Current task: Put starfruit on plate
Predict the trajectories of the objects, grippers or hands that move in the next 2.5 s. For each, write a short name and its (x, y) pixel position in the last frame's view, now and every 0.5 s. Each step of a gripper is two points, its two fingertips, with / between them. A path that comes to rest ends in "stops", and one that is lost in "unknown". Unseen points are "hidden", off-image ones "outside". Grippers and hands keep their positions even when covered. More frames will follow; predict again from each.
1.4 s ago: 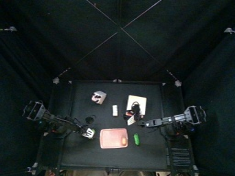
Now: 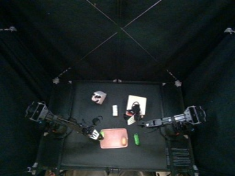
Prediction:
green starfruit: (101, 136) (107, 137) (111, 137) (112, 137) stops
robot's left gripper: (101, 135)/(105, 139) (107, 137)/(110, 140) (111, 137)/(114, 141) stops

